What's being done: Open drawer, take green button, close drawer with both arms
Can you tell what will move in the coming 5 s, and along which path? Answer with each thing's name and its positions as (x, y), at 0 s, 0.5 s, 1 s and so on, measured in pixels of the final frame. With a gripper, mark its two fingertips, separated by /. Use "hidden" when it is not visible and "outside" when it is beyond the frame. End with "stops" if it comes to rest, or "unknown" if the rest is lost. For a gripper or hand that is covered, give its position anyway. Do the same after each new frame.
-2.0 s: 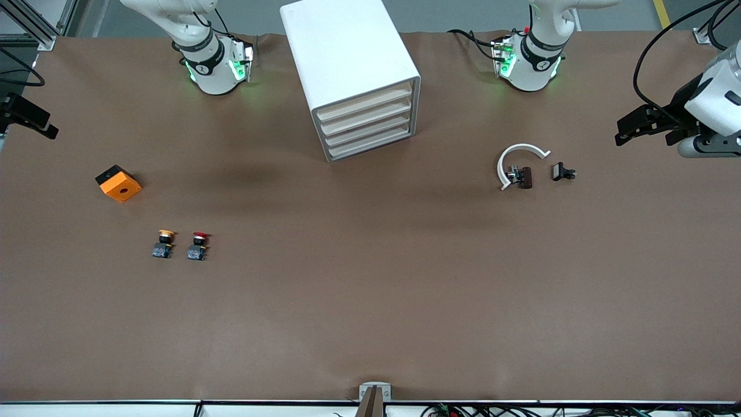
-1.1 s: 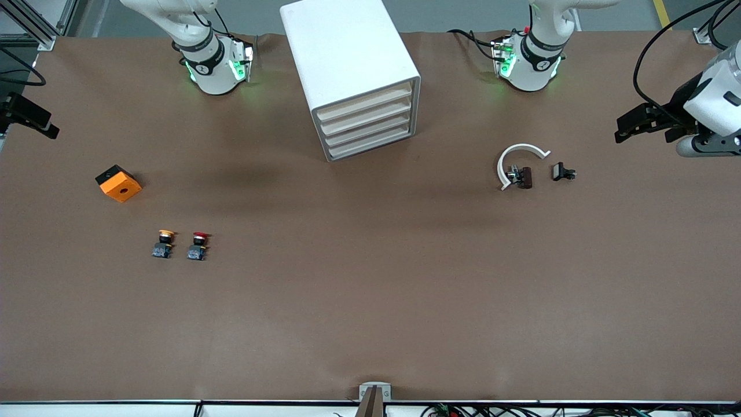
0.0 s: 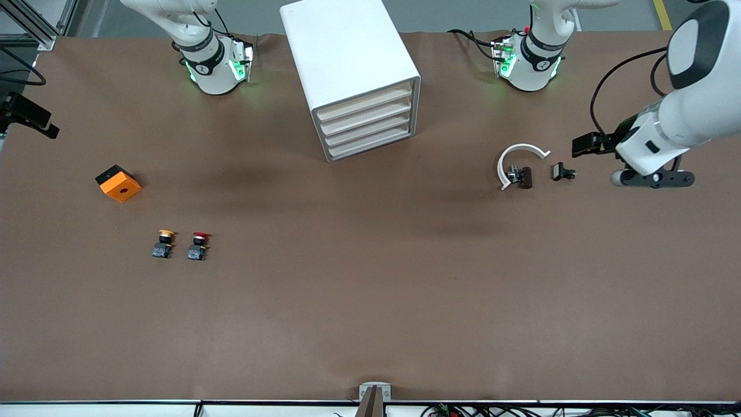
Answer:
robot's left gripper: (574, 154)/(614, 155) (526, 181)/(562, 182) (480, 203)/(512, 197) (445, 223)/(469, 201) (418, 200)/(434, 172) (405, 178)/(411, 149) (400, 155)/(402, 130) (395, 136)/(397, 124) (395, 126)/(396, 115) (392, 119)/(393, 112) (392, 115)/(392, 112)
robot's right gripper: (9, 130)/(56, 135) (6, 129)/(53, 134) (4, 129)/(52, 134) (24, 145)/(69, 149) (45, 166)/(88, 169) (61, 180)/(102, 183) (75, 178)/(113, 188) (114, 171)/(150, 188) (133, 168)/(169, 186) (133, 167)/(168, 187) (165, 163)/(196, 187)

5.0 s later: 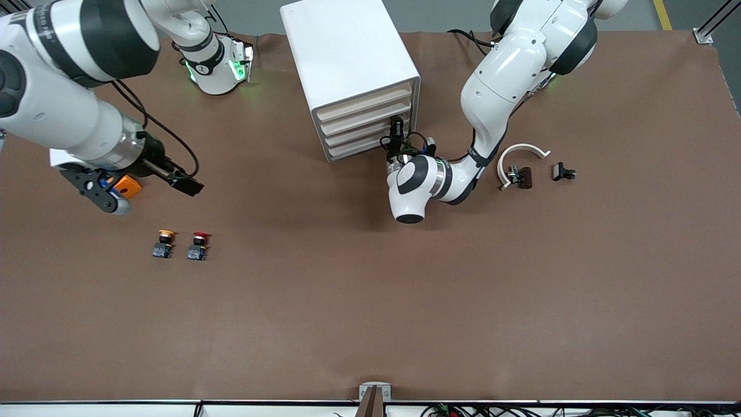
white drawer: (358, 95) (359, 99) (363, 112) (368, 127) (372, 141) (374, 153) (377, 157) stops
green push button: hidden (355, 125) (360, 133) (363, 146) (367, 160) (369, 172) (371, 176) (373, 179) stops
robot's left gripper: (392, 114)/(392, 112) (393, 115)/(393, 113) (400, 129)/(400, 127) (403, 145)/(403, 143) (405, 160)/(405, 158) (409, 174)/(409, 172) (406, 185)/(406, 178) (406, 199)/(408, 177) (402, 207)/(410, 180) (410, 211)/(427, 184) (422, 230)/(445, 209)
robot's right gripper: (169, 163)/(200, 187) (208, 162)/(236, 188) (253, 161)/(278, 187) (286, 160)/(310, 185) (319, 156)/(342, 181) (338, 150)/(361, 172) (350, 155)/(372, 176) (351, 164)/(373, 184) (357, 172)/(380, 192) (358, 173)/(380, 193) (362, 177)/(377, 191)

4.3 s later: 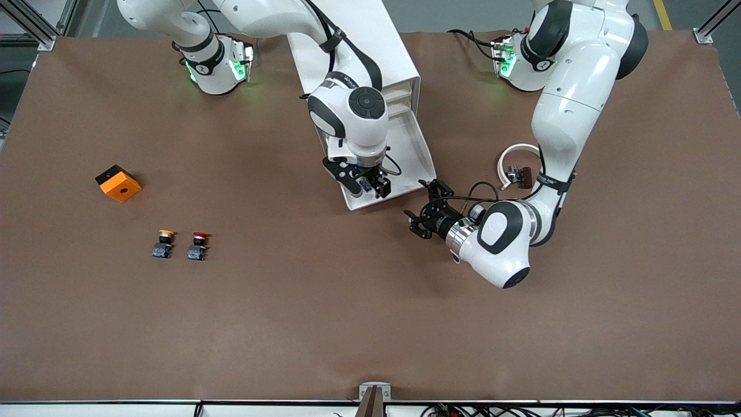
white drawer: (380, 160) (380, 160) (380, 160) (380, 160) (380, 160) (380, 160) (380, 160) (378, 155) (373, 142) (368, 128) (364, 115)
green push button: (373, 181) (371, 182) (368, 184) (366, 185) (294, 195) (230, 223) (223, 248) stops
robot's left gripper: (405, 209)/(419, 181) (418, 223)/(439, 199) (420, 240)/(445, 222) (411, 243)/(438, 228) (403, 235)/(433, 223) (394, 228)/(422, 215) (380, 215)/(408, 202) (375, 205)/(402, 193) (368, 195)/(395, 182) (358, 181)/(384, 167) (351, 171)/(376, 156)
robot's right gripper: (358, 173)/(381, 193) (359, 173)/(380, 193) (365, 180)/(375, 188) (357, 181)/(367, 191) (283, 195)/(297, 203) (209, 233)/(225, 237) (214, 259)/(229, 261) (229, 263)/(242, 264) (228, 262)/(241, 263) (225, 260)/(238, 262) (221, 259)/(234, 260)

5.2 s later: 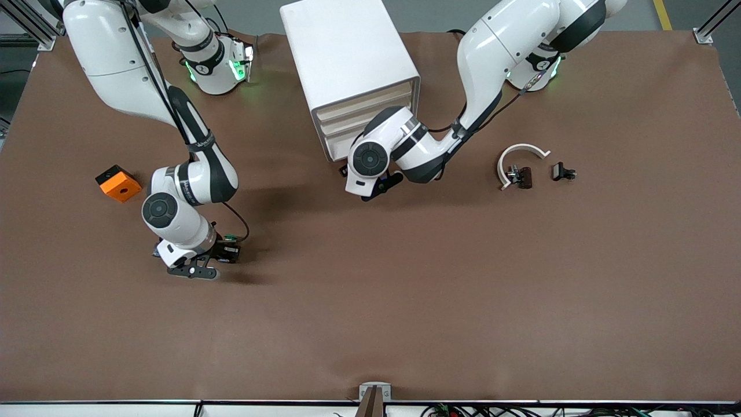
white drawer: (362, 110) (360, 103) (358, 97) stops
robot's left gripper: (349, 166)/(374, 151) (345, 157)/(370, 142) (345, 151)/(369, 137) (349, 157)/(374, 142) (391, 191)/(417, 174) (457, 216)/(488, 199) (520, 199)/(558, 188) (570, 164)/(611, 159) (577, 153)/(617, 149) (599, 152)/(643, 150) (615, 146)/(662, 143)
robot's right gripper: (222, 259)/(235, 260) (228, 257)/(241, 258) (223, 256)/(244, 258) (204, 254)/(235, 256) (160, 249)/(195, 251) (93, 230)/(131, 231) (45, 187)/(88, 188) (28, 163)/(74, 164) (26, 164)/(72, 165) (13, 166)/(60, 168) (6, 162)/(54, 163)

